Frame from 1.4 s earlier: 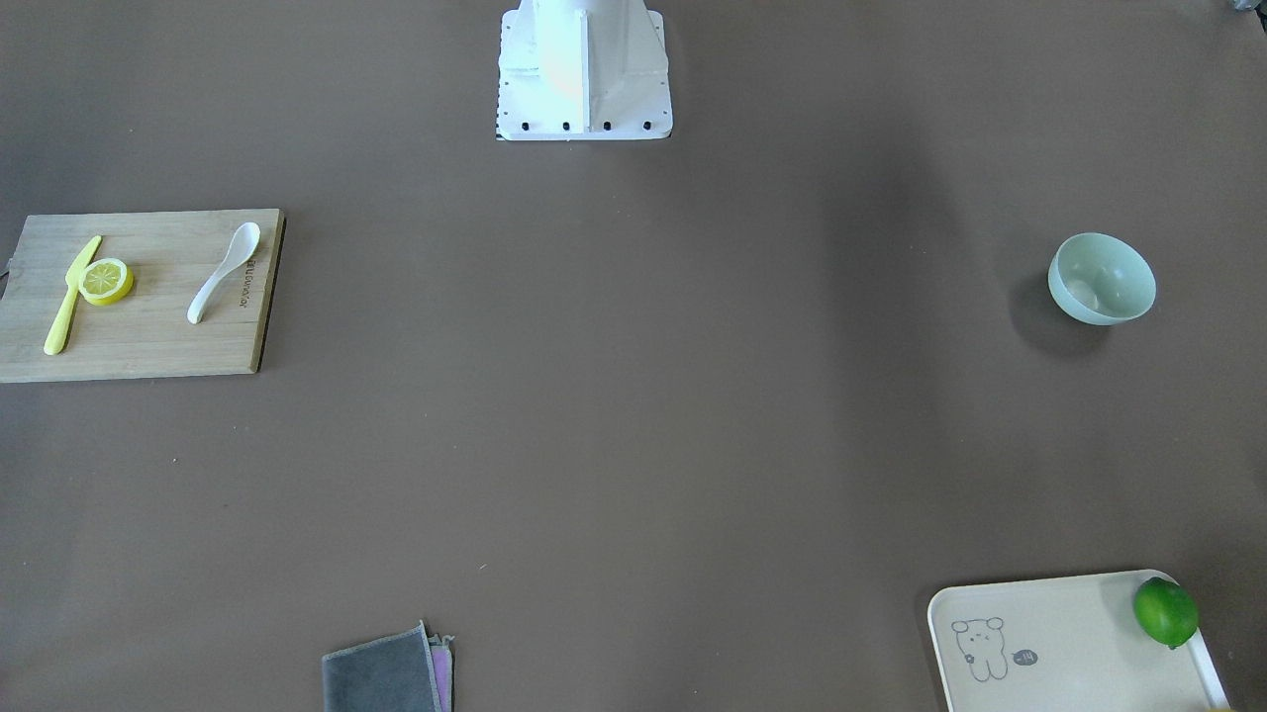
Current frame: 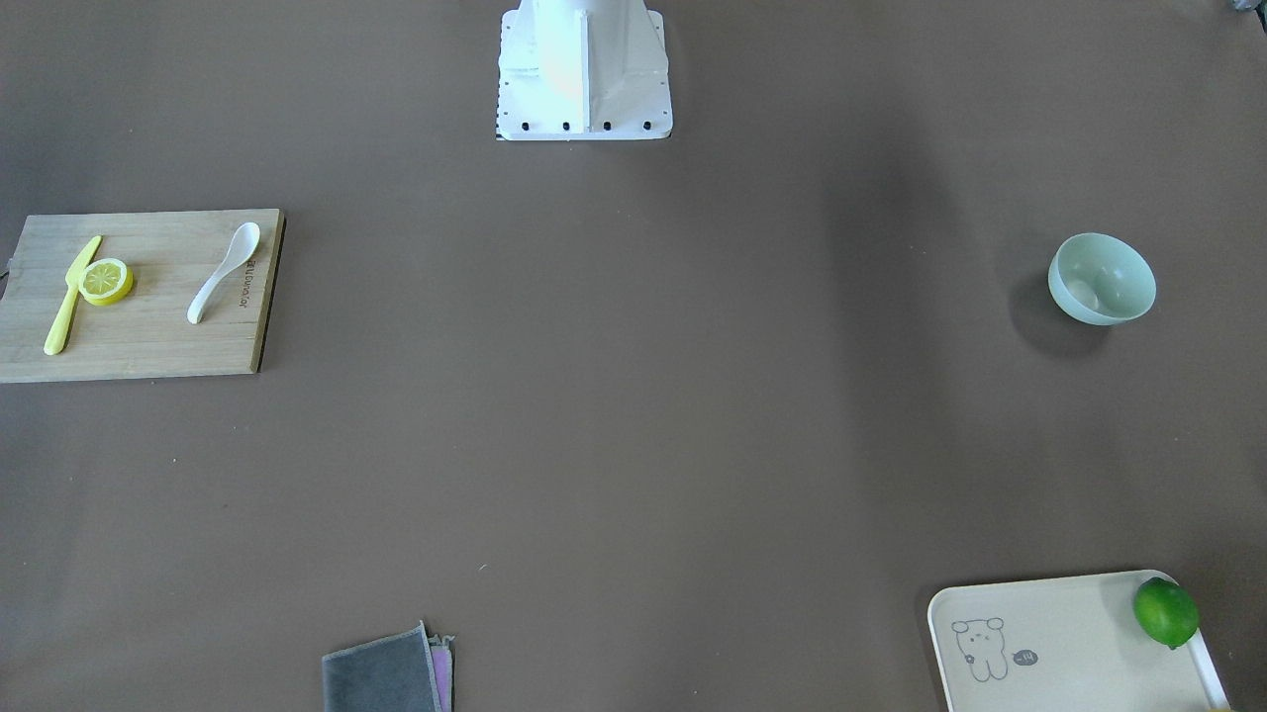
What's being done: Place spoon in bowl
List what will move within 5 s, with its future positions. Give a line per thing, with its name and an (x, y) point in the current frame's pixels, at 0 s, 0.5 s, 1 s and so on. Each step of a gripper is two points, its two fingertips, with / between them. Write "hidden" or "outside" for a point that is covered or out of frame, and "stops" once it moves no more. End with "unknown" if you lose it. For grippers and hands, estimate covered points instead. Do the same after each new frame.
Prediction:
robot's left gripper: outside outside outside outside outside outside/(1205, 268) (1226, 291)/(1165, 271) (1192, 290)/(1134, 270) (1175, 292)/(1118, 270) (1157, 293)/(1116, 277) (1127, 292)/(1125, 291)

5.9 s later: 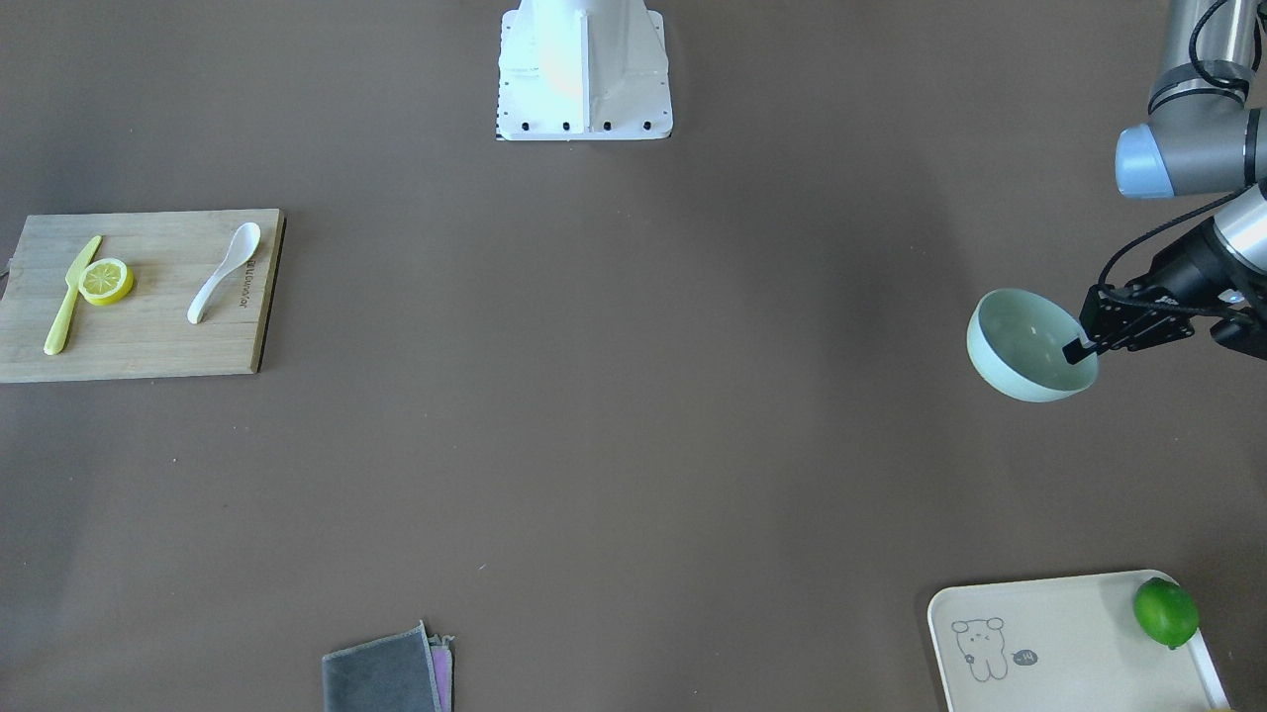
pale green bowl: (1031, 346) (765, 330) (601, 319) (603, 314) stops
robot's left gripper: (977, 377)/(975, 377) (707, 353)/(704, 353) (646, 320)/(643, 320) (653, 310)/(650, 310) (657, 309)/(652, 309) (686, 293)/(627, 280) (735, 294)/(666, 276) (863, 334)/(789, 314) (902, 344)/(828, 321) (910, 351)/(837, 328) (914, 356)/(841, 334)
robot's right gripper: outside outside outside outside outside outside outside (36, 237)/outside (77, 242)/(13, 231) (132, 252)/(70, 235) (183, 261)/(122, 246)

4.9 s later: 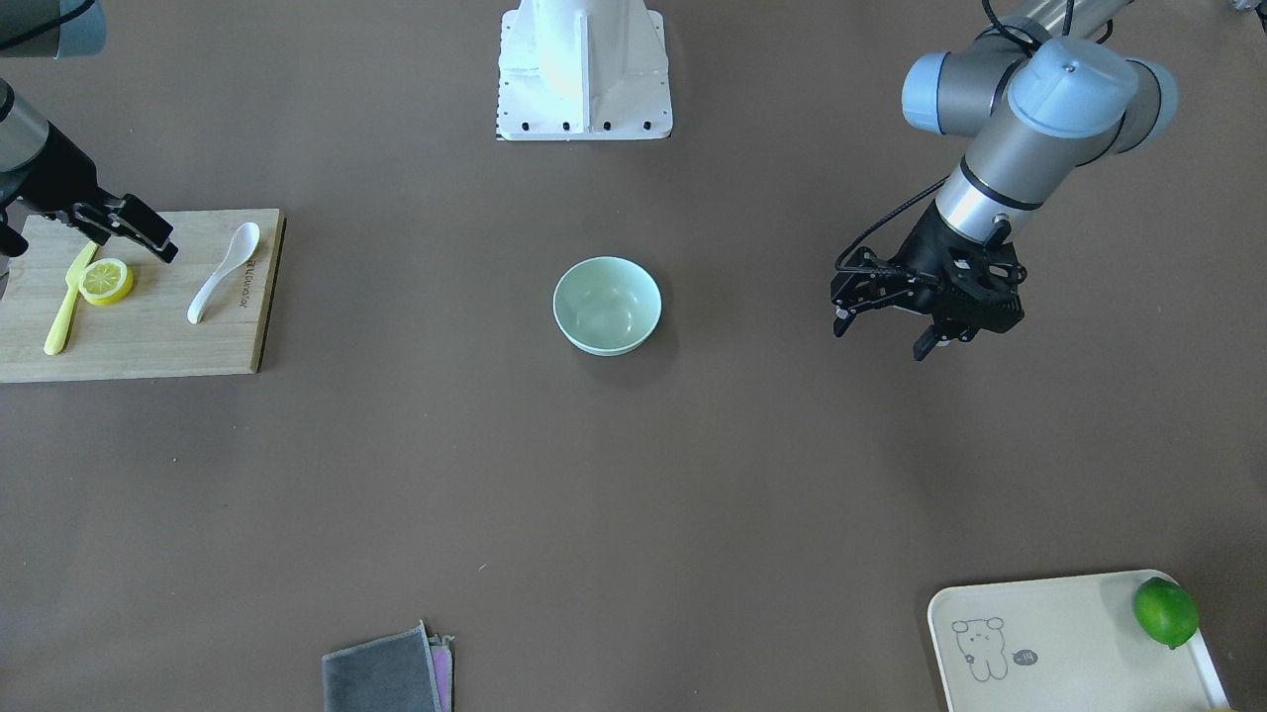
white spoon: (226, 269) (226, 269) (226, 269) (226, 269) (226, 268) (230, 263) (233, 259) (261, 261) (361, 284) (452, 304) (538, 322)
robot's left gripper: (913, 354)/(840, 332) (918, 358)/(846, 337) (921, 359)/(849, 339) (922, 361)/(850, 341) (923, 361)/(850, 341) (924, 361)/(851, 342) (923, 361)/(850, 342) (929, 360)/(857, 341) (1005, 358)/(931, 339) (1093, 358)/(1015, 345) (1125, 353)/(1046, 343)
robot's right gripper: (171, 257)/(109, 241) (215, 279)/(156, 262) (241, 288)/(183, 269) (241, 293)/(183, 273) (238, 295)/(190, 278) (233, 296)/(196, 282) (227, 292)/(216, 289) (244, 282)/(233, 279) (339, 302)/(326, 299) (485, 356)/(470, 354) (563, 351)/(549, 350)

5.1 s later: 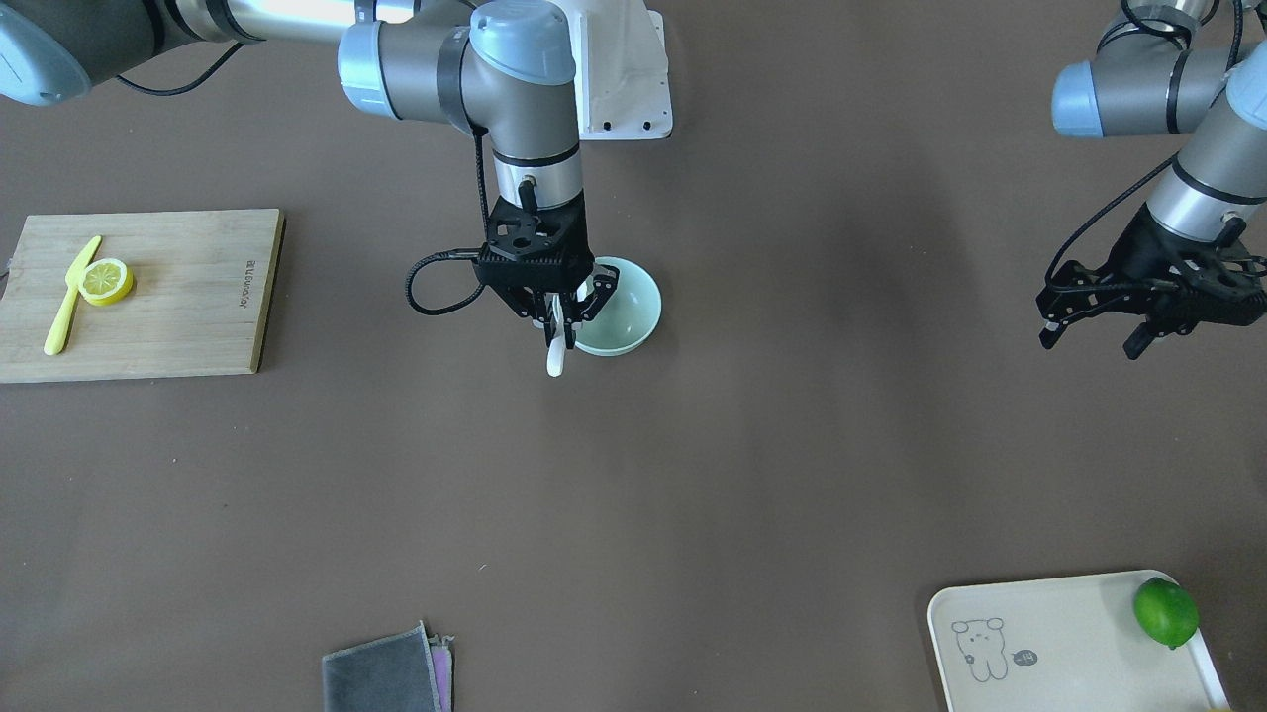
white spoon: (560, 326) (577, 321) (593, 315) (602, 325) stops
robot's left gripper: (1126, 354)/(1047, 344) (1125, 357)/(1047, 347) (1126, 358)/(1048, 349) (1129, 356)/(1051, 347) (1129, 356)/(1051, 347) (1138, 355)/(1059, 344) (1189, 320)/(1107, 304) outside/(1224, 281) outside outside outside
robot's right gripper: (570, 345)/(555, 345) (580, 332)/(566, 332) (602, 327)/(588, 327) (612, 343)/(599, 344) (630, 336)/(589, 338) (640, 329)/(562, 334) (470, 341)/(379, 349) (179, 362)/(78, 376) outside outside outside

